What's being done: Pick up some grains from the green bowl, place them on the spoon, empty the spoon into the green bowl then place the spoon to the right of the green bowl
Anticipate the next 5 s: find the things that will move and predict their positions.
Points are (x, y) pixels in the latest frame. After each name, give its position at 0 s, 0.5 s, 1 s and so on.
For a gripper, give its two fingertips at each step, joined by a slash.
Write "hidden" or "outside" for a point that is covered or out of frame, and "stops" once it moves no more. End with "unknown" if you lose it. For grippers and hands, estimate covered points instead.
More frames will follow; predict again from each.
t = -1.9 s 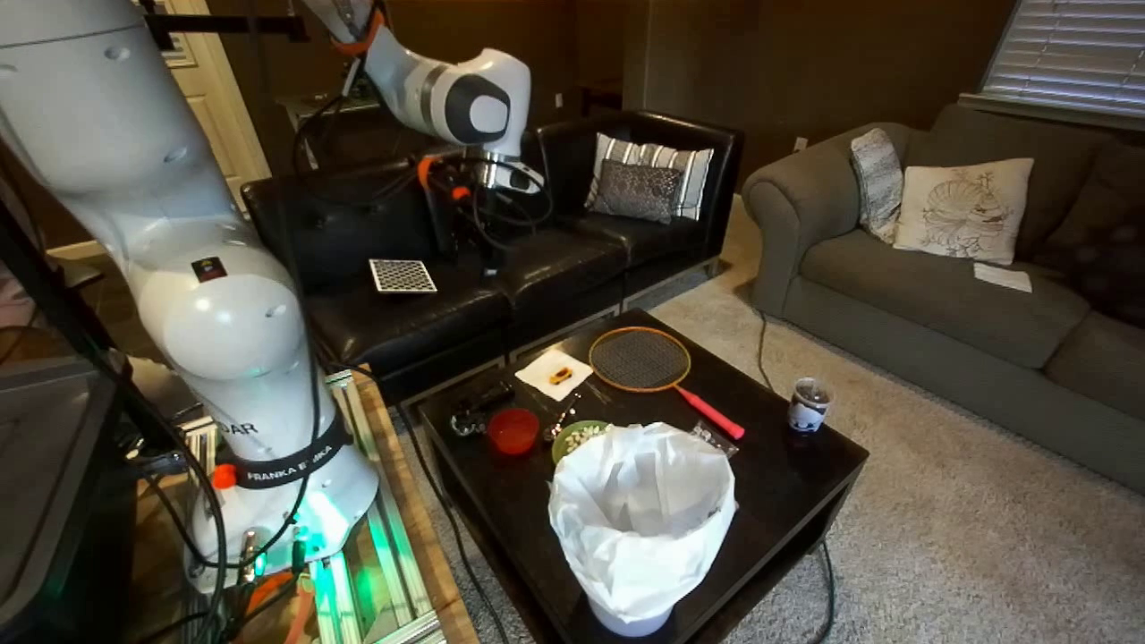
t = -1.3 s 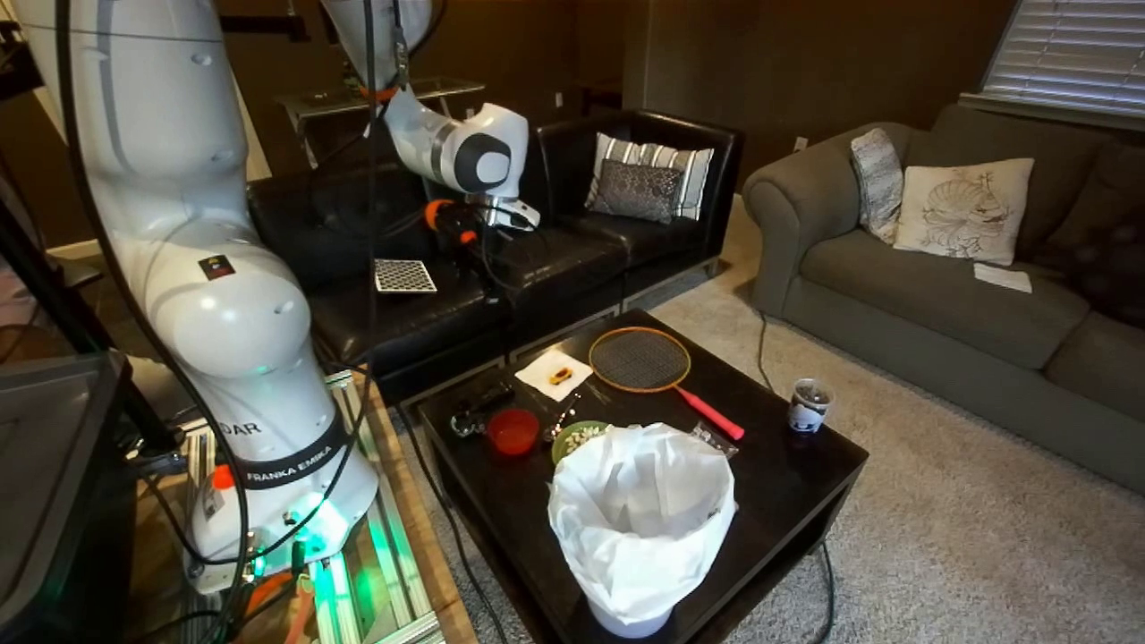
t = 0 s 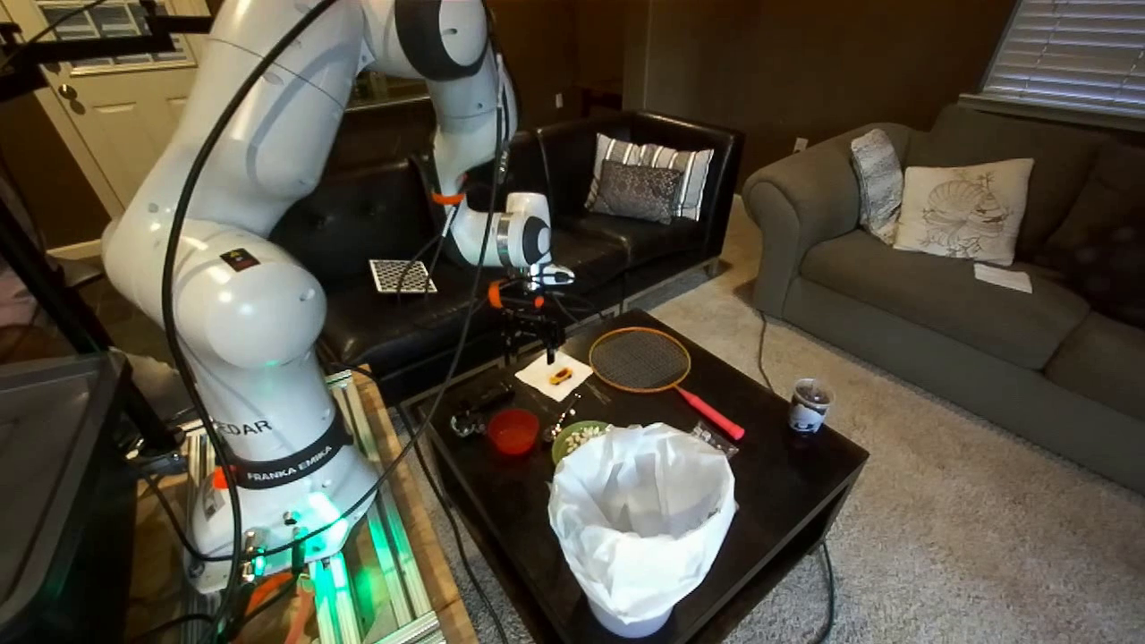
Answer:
gripper: (552, 362)/(519, 355) (558, 365)/(525, 358) (573, 394)/(541, 386) (582, 425)/(552, 416) (593, 433)/(563, 424) (597, 441)/(574, 434) (590, 443)/(583, 441) (587, 442)/(587, 442) (585, 436)/(585, 435) (573, 424)/(573, 424) (555, 424)/(555, 424)

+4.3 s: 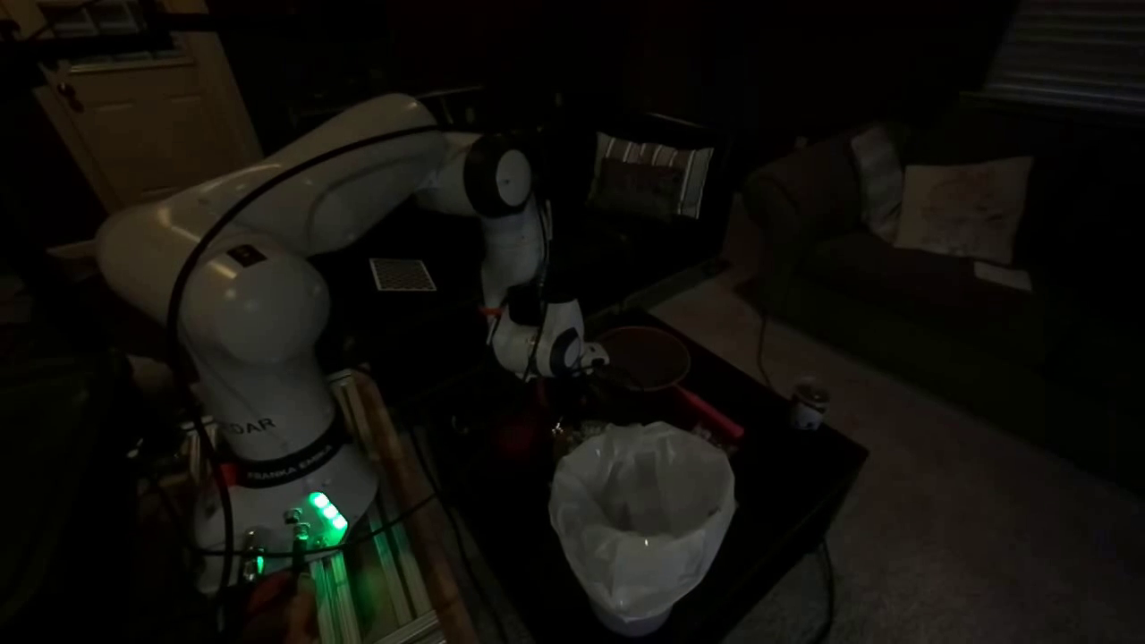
gripper: (580, 428)/(579, 428) (559, 423)/(558, 422) (554, 427)/(554, 427) (555, 429)/(554, 429) (565, 429)/(545, 425) (592, 432)/(559, 426) (601, 442)/(568, 434) (601, 447)/(571, 439) (593, 451)/(577, 445) stops

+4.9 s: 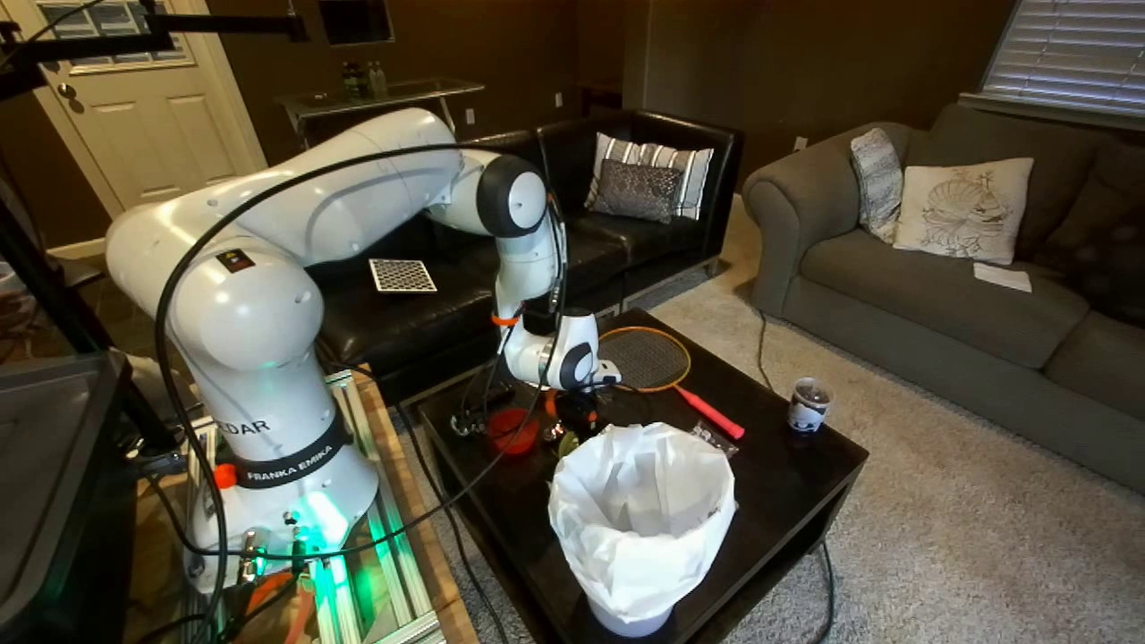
gripper: (587, 446)/(585, 445) (586, 442)/(584, 441) (574, 430)/(573, 430) (558, 428)/(557, 428) (553, 430)/(552, 430) (560, 429)/(549, 426) (569, 423)/(546, 417) (573, 411)/(548, 404) (578, 417)/(551, 409) (579, 421)/(554, 414) (574, 426)/(556, 420)

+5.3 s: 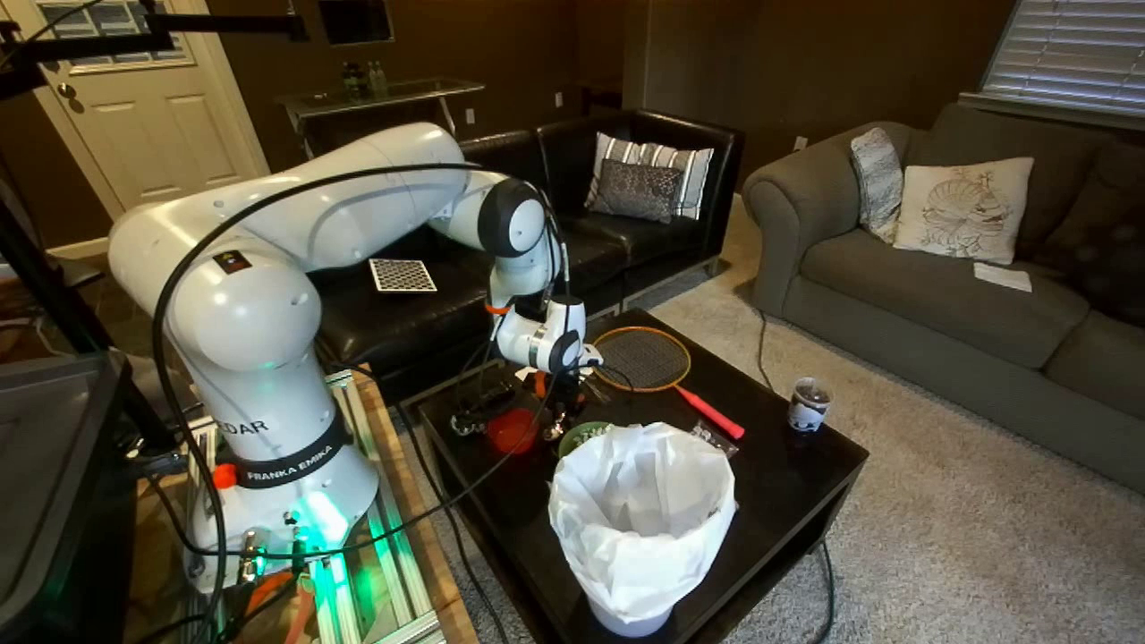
metal spoon: (562, 419) (563, 419) (566, 416) (575, 405) (589, 394) (595, 389) (595, 388) (599, 383) (603, 376) stops
pinch of white grains: (553, 431) (553, 431) (555, 429) (566, 418) (580, 408) (583, 406) (580, 408) (584, 404) (589, 398) stops
gripper: (570, 425)/(558, 421) (564, 423)/(561, 422) (566, 422)/(563, 421) (571, 413)/(568, 412) (589, 400)/(586, 399) (595, 393)/(592, 393) (593, 395)/(590, 394) (592, 398)/(590, 397) (593, 396)/(590, 394) (598, 387)/(596, 385) (607, 375)/(604, 374)

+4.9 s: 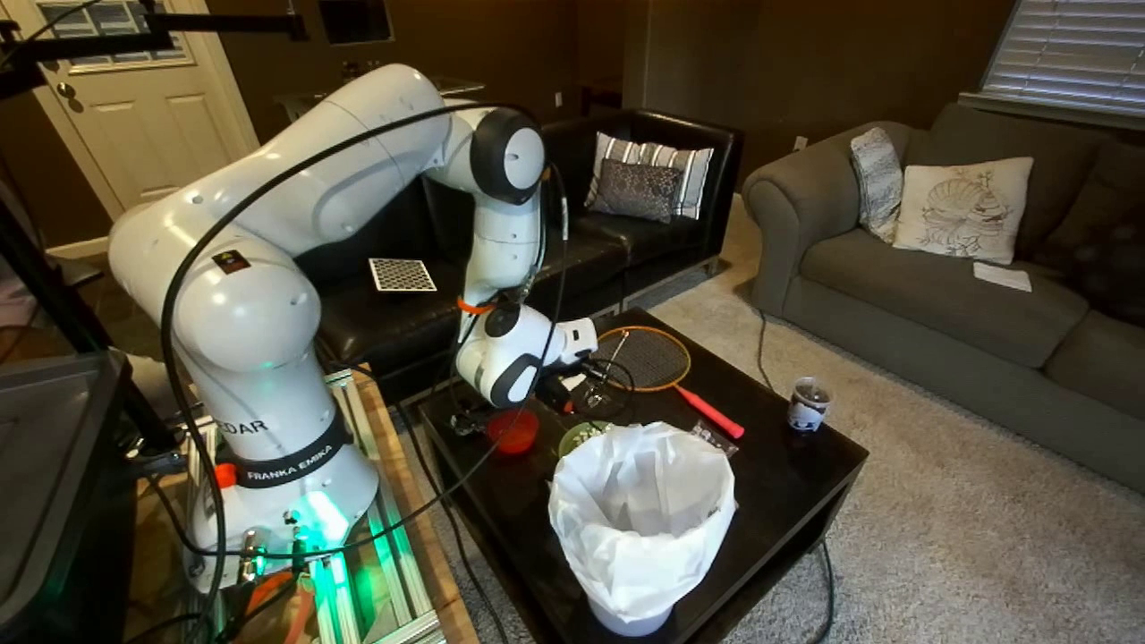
metal spoon: (608, 370) (618, 358) (633, 340) (637, 337) (635, 345) (632, 353) (628, 360) (625, 366) (610, 379) (595, 393) (580, 407)
pinch of white grains: (596, 395) (608, 383) (624, 366) (627, 363) (624, 370) (620, 376) hidden hidden hidden hidden hidden
gripper: (606, 377)/(603, 375) (614, 368)/(611, 367) (636, 343)/(633, 342) (638, 343)/(635, 342) (632, 363)/(630, 362) (632, 361)/(629, 359) (628, 361)/(626, 359) (622, 375)/(620, 373) (602, 388)/(599, 386) (578, 402)/(576, 400) (558, 425)/(556, 423)

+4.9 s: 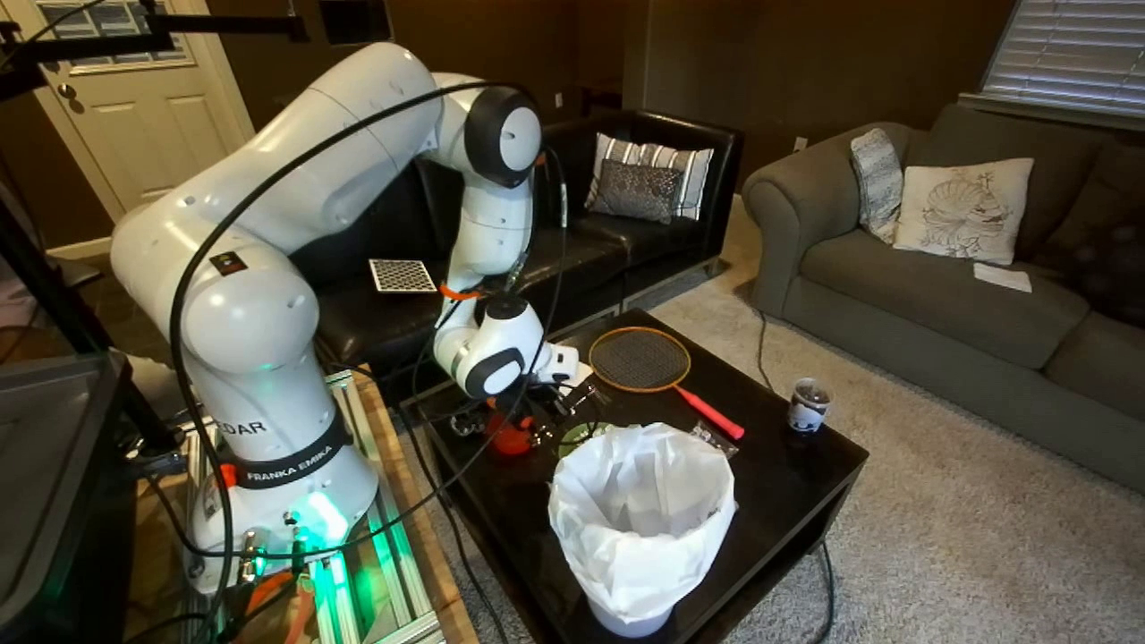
metal spoon: (581, 404) (574, 422) (574, 444) hidden hidden hidden hidden hidden hidden hidden hidden
gripper: (561, 421)/(559, 419) (551, 441)/(549, 439) (555, 458)/(554, 455) (560, 473)/(559, 470) (560, 484)/(560, 480) (559, 491)/(559, 488) (558, 497)/(557, 493) (558, 498)/(558, 495) (558, 500)/(558, 494) (558, 503)/(557, 479) (560, 486)/(556, 452)

